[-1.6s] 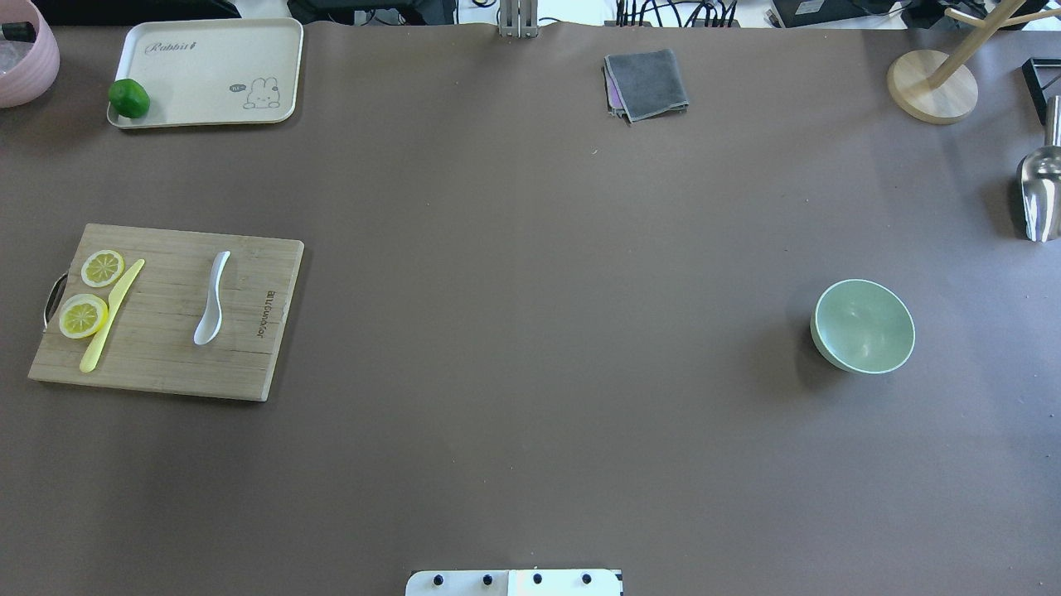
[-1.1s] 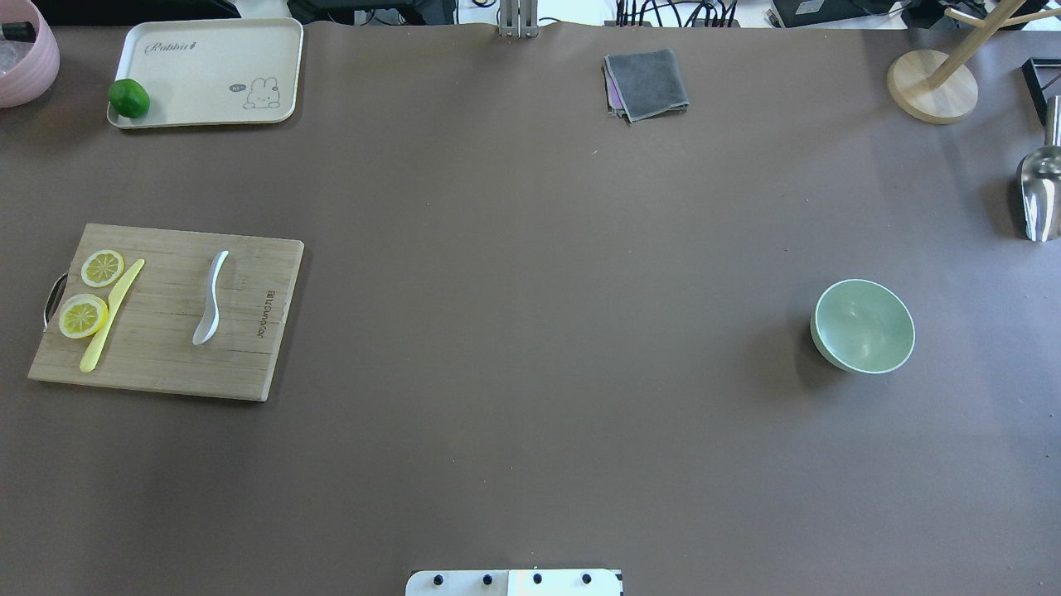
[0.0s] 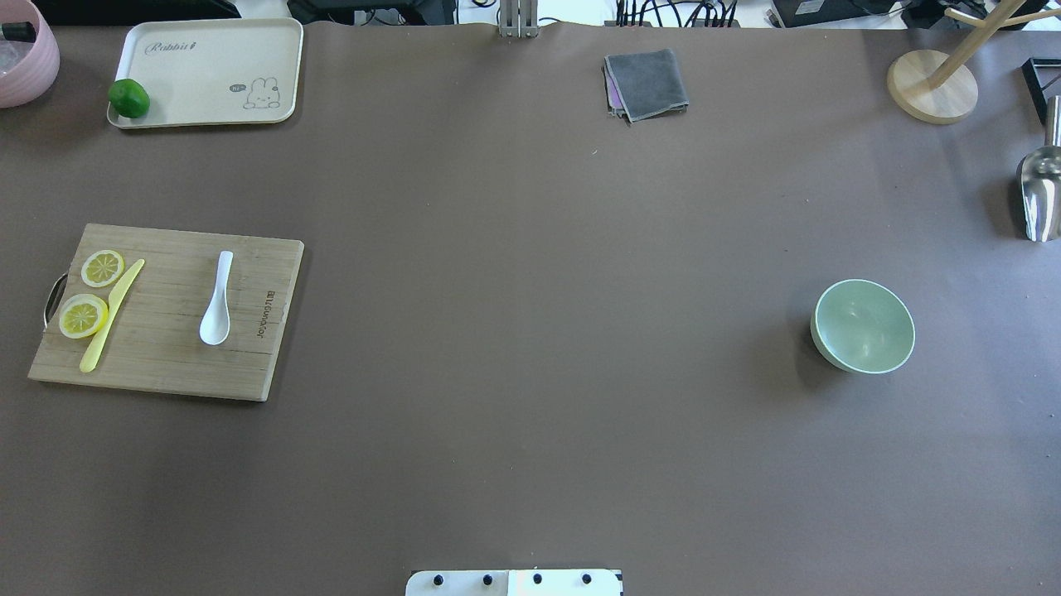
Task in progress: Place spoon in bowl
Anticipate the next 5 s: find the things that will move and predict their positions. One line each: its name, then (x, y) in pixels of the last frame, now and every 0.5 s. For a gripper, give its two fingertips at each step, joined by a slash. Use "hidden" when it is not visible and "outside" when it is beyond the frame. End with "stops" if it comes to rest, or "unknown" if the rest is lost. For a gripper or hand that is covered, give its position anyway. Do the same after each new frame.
light green bowl: (862, 326) (862, 326) (862, 326) (862, 326) (862, 326) (862, 326) (862, 326) (862, 326) (855, 324) (844, 321) (754, 307)
robot's left gripper: outside outside outside outside outside outside outside outside outside/(9, 239) (22, 256)/(87, 258) (116, 263)/(174, 265)
robot's right gripper: outside outside outside outside outside outside (969, 268)/(1016, 256) (914, 292)/(958, 283) (888, 312)/(929, 302) (888, 317)/(892, 316) (790, 301)/(792, 301)

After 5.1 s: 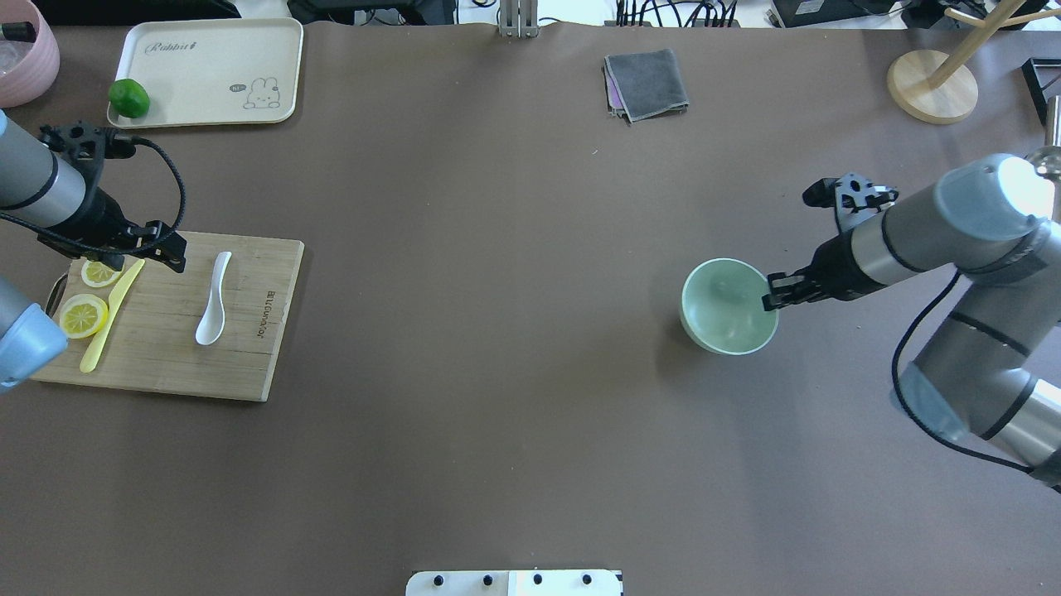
white ceramic spoon: (214, 303) (214, 303) (214, 303) (269, 310) (338, 318) (406, 326) (454, 339) (495, 352) stops
light green bowl: (729, 306) (588, 339) (523, 370) (510, 376) stops
robot's left gripper: (123, 264)/(180, 266) (166, 269)/(215, 271) (191, 283)/(234, 284) (208, 286)/(236, 287) (256, 268)/(266, 268) (383, 291)/(393, 289) (479, 340)/(490, 338) (438, 329)/(499, 319) (254, 257)/(315, 264) outside/(26, 234) outside
robot's right gripper: (764, 304)/(766, 304) (623, 339)/(626, 339) (564, 371)/(566, 371) (547, 377)/(555, 377) (539, 351)/(589, 352) (613, 304)/(675, 306) (652, 288)/(713, 289) (679, 281)/(740, 282) (817, 250)/(877, 245) (987, 243)/(1045, 230) outside

